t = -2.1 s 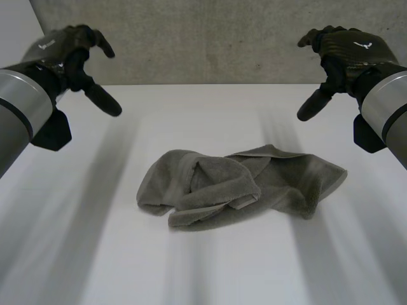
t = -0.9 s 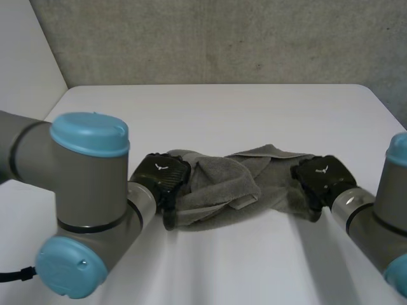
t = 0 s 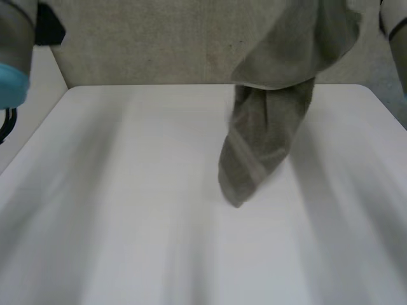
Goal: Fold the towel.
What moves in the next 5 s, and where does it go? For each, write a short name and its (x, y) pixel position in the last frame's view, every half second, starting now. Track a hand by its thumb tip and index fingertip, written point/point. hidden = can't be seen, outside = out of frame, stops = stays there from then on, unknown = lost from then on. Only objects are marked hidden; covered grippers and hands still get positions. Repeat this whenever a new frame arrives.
gray towel: (283, 83) (268, 159) (254, 165) (258, 154) (237, 136) (219, 158) (219, 178) (220, 178) (222, 178) (219, 159) (216, 125)
left hand: outside (153, 171)/(149, 133) (176, 170)/(173, 126) (206, 185)/(209, 155) (163, 153)/(163, 135) (157, 155)/(158, 129) (151, 141)/(152, 105) (140, 133)/(144, 96) (156, 160)/(164, 130) (153, 131)/(162, 106) (128, 88)/(137, 65)
right hand: outside (289, 173)/(277, 154) (278, 133)/(254, 100) (290, 93)/(264, 58) (317, 81)/(303, 58) (324, 134)/(319, 112) (307, 178)/(290, 134) (290, 199)/(266, 151) (276, 227)/(256, 191) (286, 181)/(269, 152) (298, 130)/(284, 105)

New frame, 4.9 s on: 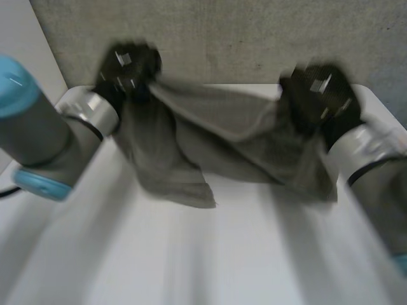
gray towel: (216, 140) (213, 67) (181, 32) (178, 89) (175, 147) (173, 182) stops
left hand: (147, 95)/(156, 76) (54, 58)/(64, 22) outside outside outside (99, 250)/(107, 205) (88, 246)/(95, 202) (74, 254)/(83, 210) (69, 271)/(84, 227) (77, 267)/(93, 229) (78, 255)/(92, 224)
right hand: (298, 130)/(284, 105) outside outside outside outside (297, 201)/(286, 177) (297, 204)/(285, 179) (298, 206)/(284, 181) (298, 207)/(284, 182) stops

